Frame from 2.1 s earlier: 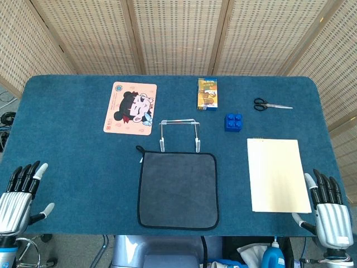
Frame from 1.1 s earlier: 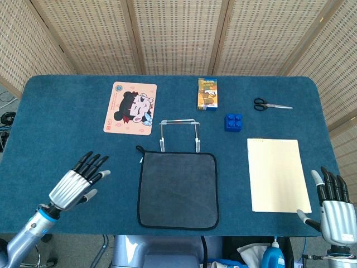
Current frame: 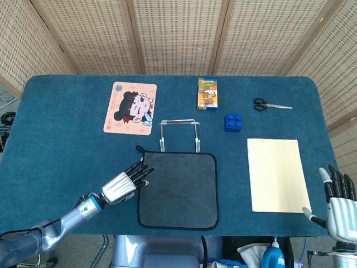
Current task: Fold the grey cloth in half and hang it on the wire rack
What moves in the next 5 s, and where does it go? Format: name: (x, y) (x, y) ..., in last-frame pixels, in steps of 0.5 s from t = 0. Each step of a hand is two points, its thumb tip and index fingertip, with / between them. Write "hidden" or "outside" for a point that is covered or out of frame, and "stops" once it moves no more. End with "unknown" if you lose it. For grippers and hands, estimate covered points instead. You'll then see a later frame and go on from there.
grey and blue cloth: (178, 190) (178, 190) (178, 190) (178, 190) (178, 190) (166, 188) (140, 186) (128, 186) (134, 186) (143, 186) (145, 187)
left robot hand: (134, 194)/(148, 183) (135, 193)/(148, 181) (139, 192)/(150, 183) (142, 190)/(150, 184) (141, 188)/(147, 182) (125, 186)/(131, 180) (98, 186)/(104, 179) (89, 186)/(95, 179) (116, 183)/(122, 177) (151, 184)/(157, 180) (162, 188)/(167, 184)

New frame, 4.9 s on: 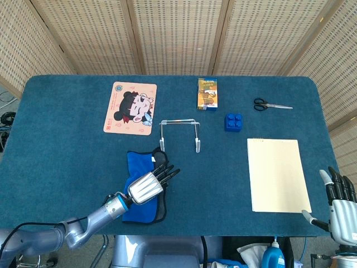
left robot hand: (162, 188)/(167, 184) (165, 186)/(170, 182) (166, 181)/(185, 168) (143, 164)/(156, 142) (119, 157)/(124, 144) (120, 157)/(124, 146) (124, 158)/(128, 150) (127, 157)/(129, 152) (126, 153)/(128, 148) (126, 147)/(128, 143) (125, 146)/(132, 123)
right robot hand: (303, 212)/(321, 171) (303, 212)/(321, 171) (303, 212)/(321, 171) (302, 212)/(319, 172) (300, 213)/(316, 172) stops

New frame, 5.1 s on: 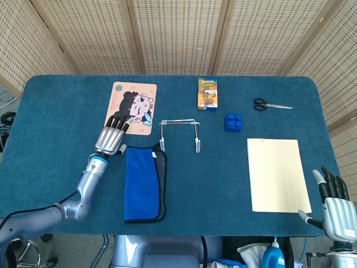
grey and blue cloth: (145, 184) (145, 184) (145, 184) (145, 184) (145, 184) (145, 184) (145, 184) (145, 184) (145, 184) (147, 180) (152, 167)
left robot hand: (125, 146)/(133, 118) (126, 150)/(131, 127) (129, 152)/(132, 135) (130, 154)/(132, 140) (133, 156)/(135, 144) (133, 157)/(134, 147) (133, 158)/(133, 151) (133, 158)/(133, 150) (133, 157)/(133, 150) (133, 155)/(134, 147) (139, 150)/(141, 140)

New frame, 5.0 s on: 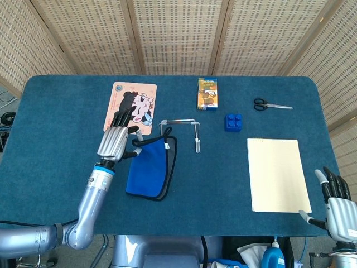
grey and blue cloth: (152, 167) (170, 146) (184, 136) (189, 124) (184, 118) (180, 120) (180, 123) (180, 127) (181, 131) stops
left robot hand: (139, 150)/(141, 140) (157, 136)/(159, 126) (177, 124)/(177, 113) (183, 111)/(182, 101) (178, 102)/(175, 93) (172, 103)/(168, 94) (168, 106)/(163, 99) (168, 103)/(148, 79) (168, 93)/(147, 64) (147, 101)/(133, 64) (85, 127)/(71, 88)

